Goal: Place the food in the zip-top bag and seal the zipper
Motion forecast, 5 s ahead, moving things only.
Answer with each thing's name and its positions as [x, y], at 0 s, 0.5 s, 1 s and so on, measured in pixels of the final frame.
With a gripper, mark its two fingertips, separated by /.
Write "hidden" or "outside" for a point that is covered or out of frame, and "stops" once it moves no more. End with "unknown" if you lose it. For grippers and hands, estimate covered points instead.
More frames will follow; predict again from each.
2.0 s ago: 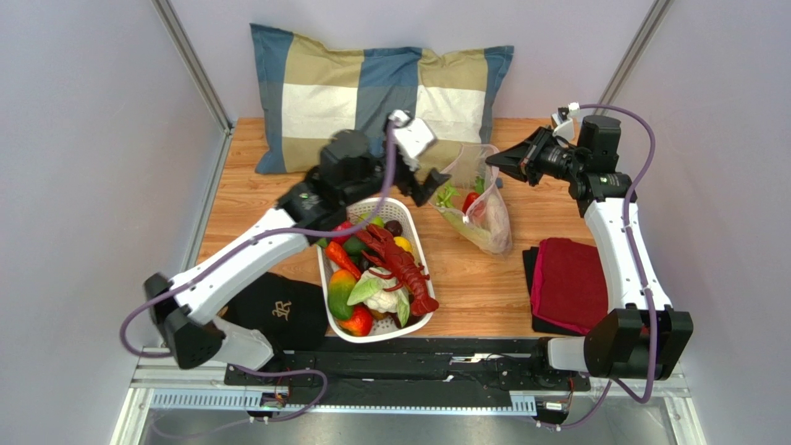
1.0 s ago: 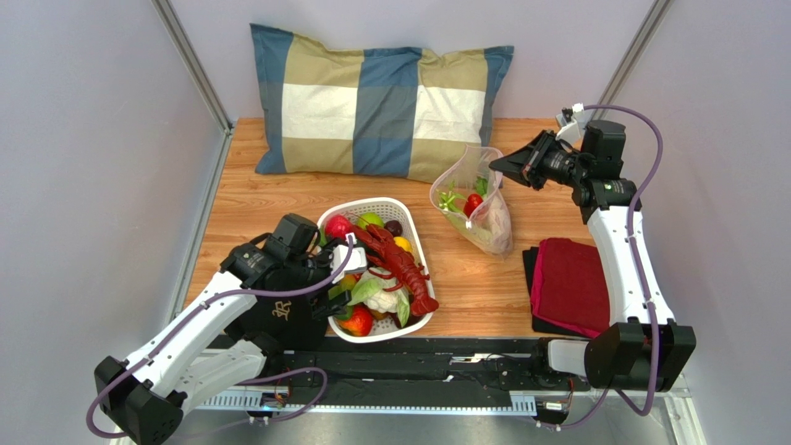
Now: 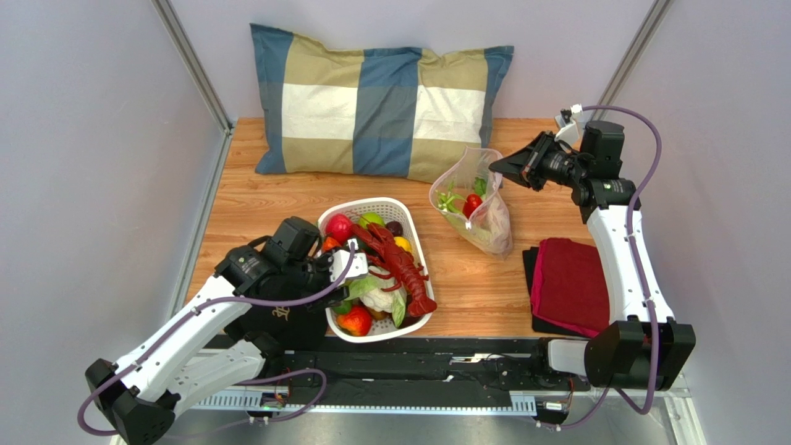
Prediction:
orange toy carrot: [341, 256] [341, 256] [341, 256] [341, 256] [342, 256] [342, 257] [342, 257] [342, 258] hidden [392, 157] [435, 144]
robot's left gripper: [337, 282]/[341, 304] [328, 244]/[346, 269] [307, 235]/[331, 237] [319, 231]/[341, 236] [339, 221]/[329, 246] [339, 240]/[324, 258] [337, 239]/[323, 254] [328, 237]/[318, 248] [303, 190]/[293, 201] [379, 133]/[369, 145] [424, 122]/[412, 132]

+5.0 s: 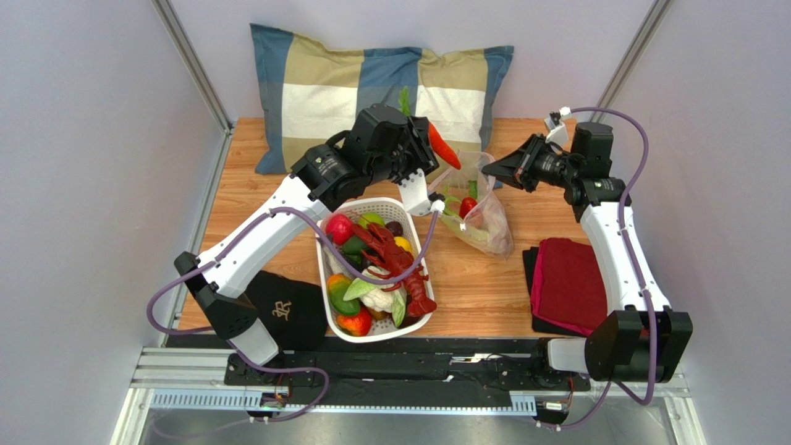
orange toy carrot: [439, 143] [451, 166] [461, 203] stops
green-orange toy mango: [342, 295] [342, 295] [342, 295] [342, 295] [342, 295] [342, 293] [343, 287] [345, 261] [429, 197] [455, 209] [476, 226]
robot's left gripper: [424, 122]/[412, 132] [447, 150]/[433, 158] [397, 153]/[374, 186] [356, 232]/[341, 269] [348, 299]/[325, 332] [350, 293]/[331, 322] [347, 294]/[333, 313] [347, 268]/[334, 288] [430, 183]/[425, 207] [472, 171]/[474, 187] [460, 185]/[466, 207]

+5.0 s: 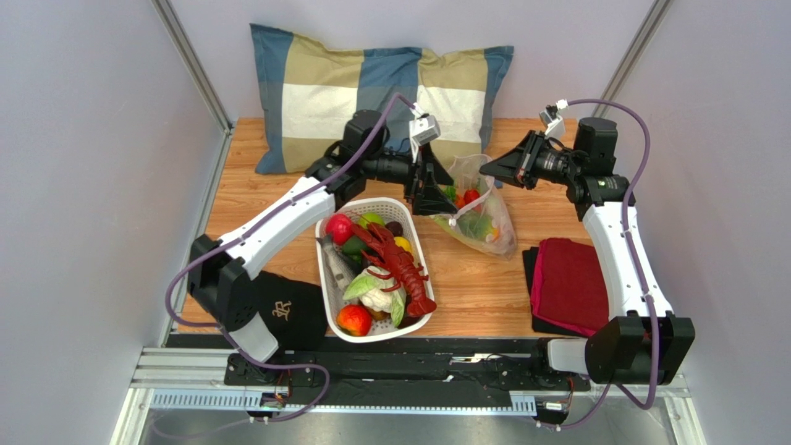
clear zip-top bag: [473, 209] [468, 209] [459, 211] [453, 212] [459, 208] [461, 208] [462, 208] [462, 209] [462, 211] [464, 214] [468, 216]
orange toy carrot: [460, 208] [453, 213] hidden hidden hidden hidden hidden hidden hidden hidden [447, 223]
robot's left gripper: [454, 184]/[458, 209] [438, 217]/[425, 251] [442, 241]/[441, 242] [466, 224]/[466, 224] [472, 211]/[472, 211] [473, 213]/[473, 213] [476, 194]/[473, 210] [498, 197]/[490, 219] [495, 213]/[495, 213] [478, 198]/[478, 198] [436, 167]/[436, 167]
robot's right gripper: [481, 168]/[481, 168] [480, 169]/[480, 169] [466, 173]/[466, 173] [481, 178]/[498, 172] [489, 227]/[503, 209] [485, 213]/[488, 207] [485, 211]/[485, 211] [486, 214]/[486, 214] [488, 215]/[488, 215] [495, 212]/[495, 212] [513, 206]/[513, 206]

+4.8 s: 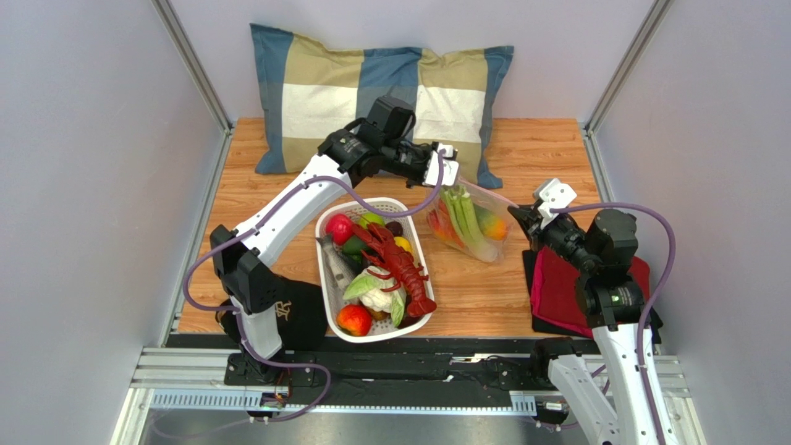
clear zip-top bag: [468, 219] [467, 210] [462, 194] [456, 175] [452, 170] stops
orange toy carrot: [446, 225] [449, 218] [446, 210] [446, 193] [443, 178] stops
green-orange toy mango: [489, 224] [491, 220] [487, 205] [479, 188] [474, 183] stops
robot's left gripper: [455, 180]/[455, 180] [415, 152]/[415, 152] [410, 150]/[410, 150] [400, 128]/[403, 144] [382, 109]/[396, 140] [386, 99]/[404, 123] [386, 104]/[404, 127] [379, 104]/[398, 125] [356, 133]/[373, 153] [367, 112]/[384, 125] [374, 124]/[391, 127]
robot's right gripper: [508, 208]/[508, 208] [516, 203]/[516, 203] [515, 172]/[515, 172] [503, 130]/[503, 130] [495, 129]/[498, 126] [496, 113]/[514, 108] [489, 111]/[501, 108] [489, 126]/[489, 126] [487, 143]/[487, 143] [488, 129]/[501, 120] [484, 115]/[494, 113]

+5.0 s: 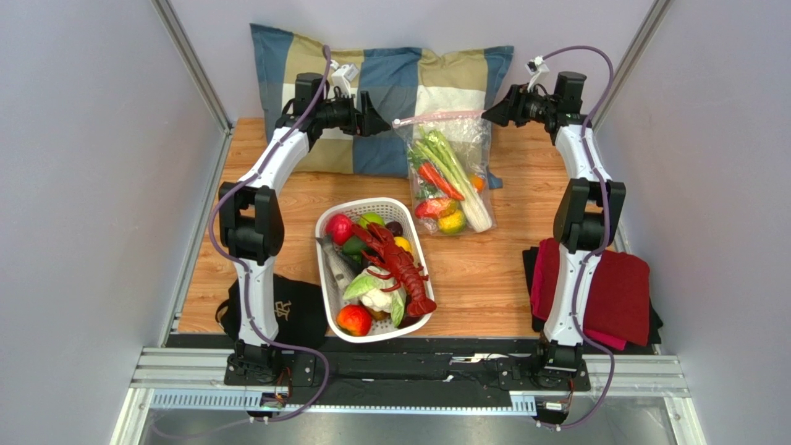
clear zip-top bag: [450, 172] [450, 173] [451, 183] [452, 201] [455, 212] [456, 218] [457, 220] [460, 224] stops
orange toy carrot: [439, 182] [439, 182] [435, 199] [443, 214] [443, 224] [445, 234] stops
green-orange toy mango: [471, 183] [471, 183] [475, 192] [479, 210] [482, 220] [482, 227] stops
robot's left gripper: [374, 124]/[391, 127] [374, 125]/[390, 127] [362, 133]/[377, 145] [374, 148]/[380, 176] [392, 158]/[394, 190] [408, 170]/[408, 196] [414, 191]/[414, 191] [420, 197]/[420, 197] [421, 197]/[421, 197] [420, 196]/[420, 196] [419, 191]/[419, 191]
robot's right gripper: [484, 115]/[494, 113] [479, 118]/[479, 118] [480, 131]/[480, 131] [485, 201]/[485, 201] [490, 217]/[490, 217] [492, 228]/[492, 228] [497, 225]/[497, 222] [474, 213]/[482, 176] [425, 198]/[426, 179] [415, 191]/[415, 185] [426, 188]/[426, 187]

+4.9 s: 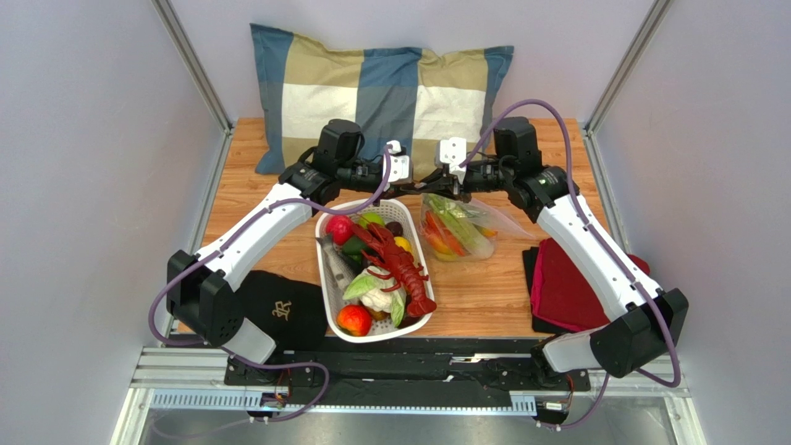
clear zip-top bag: [465, 226] [461, 225] [461, 225] [461, 225] [459, 224] [451, 215] [445, 208] stops
orange toy carrot: [446, 236] [443, 235] [442, 235] [442, 235] [441, 232] [436, 225] [434, 219] [424, 218] [421, 218] stops
green-orange toy mango: [482, 229] [478, 229] [478, 229] [478, 229] [478, 226] [474, 216] [467, 207] [464, 208] stops
robot's left gripper: [420, 191]/[420, 191] [414, 184]/[414, 195] [428, 167]/[427, 192] [435, 188]/[433, 199] [436, 189]/[436, 189] [423, 179]/[423, 179] [416, 175]/[416, 175] [411, 171]/[411, 171] [412, 173]/[412, 173] [412, 173]/[412, 173] [467, 158]/[463, 189]
robot's right gripper: [421, 187]/[421, 186] [443, 192]/[443, 192] [441, 194]/[441, 193] [439, 194]/[439, 193] [438, 193]/[438, 192] [455, 188]/[455, 187] [494, 199]/[494, 198] [501, 223]/[514, 194] [495, 200]/[498, 192] [495, 196]/[495, 196] [493, 197]/[493, 197]

